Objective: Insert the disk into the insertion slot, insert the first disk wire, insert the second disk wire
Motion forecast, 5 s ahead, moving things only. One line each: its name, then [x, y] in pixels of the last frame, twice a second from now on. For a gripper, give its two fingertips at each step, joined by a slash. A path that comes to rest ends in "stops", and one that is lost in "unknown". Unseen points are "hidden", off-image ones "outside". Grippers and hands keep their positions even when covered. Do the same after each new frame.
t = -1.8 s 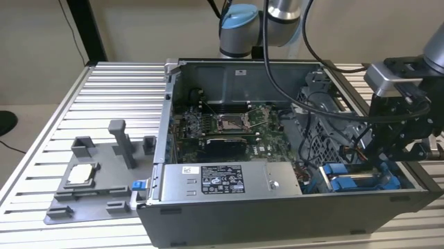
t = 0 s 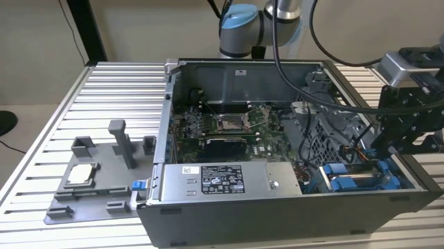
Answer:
gripper: [370, 127]/[397, 168] [374, 126]/[402, 167] [373, 123]/[399, 164] [376, 122]/[401, 163] [377, 122]/[401, 163] [376, 122]/[399, 163] [376, 122]/[397, 162] [376, 122]/[396, 162] [377, 123]/[397, 163] [382, 146]/[382, 146] [381, 143]/[381, 143]

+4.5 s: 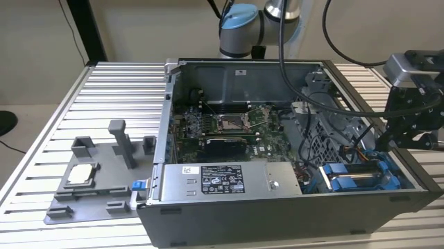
black disk data cable: [362, 136] [361, 136] [360, 136] [358, 136] [357, 136] [357, 139] [353, 141] stops
gripper: [382, 146]/[382, 146] [381, 143]/[381, 143] [377, 143]/[377, 143] [372, 144]/[372, 144] [371, 147]/[371, 147] [374, 152]/[374, 152] [366, 154]/[366, 154] [361, 152]/[361, 152] [365, 150]/[365, 150] stops

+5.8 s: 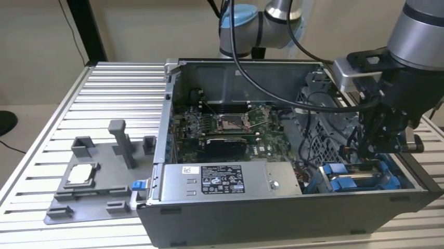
gripper: [365, 152]/[365, 152] [365, 153]/[365, 153] [364, 154]/[364, 154] [363, 155]/[363, 155] [362, 156]/[362, 156] [362, 156]/[362, 156] [361, 157]/[361, 157] stops

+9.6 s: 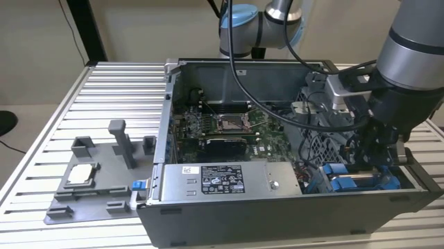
gripper: [361, 160]/[361, 160] [360, 161]/[360, 161] [360, 163]/[360, 163] [358, 165]/[358, 165] [358, 165]/[358, 165] [351, 141]/[370, 183] [356, 134]/[377, 176] [362, 125]/[385, 168] [366, 119]/[390, 162] [366, 119]/[390, 162] [362, 120]/[386, 163]

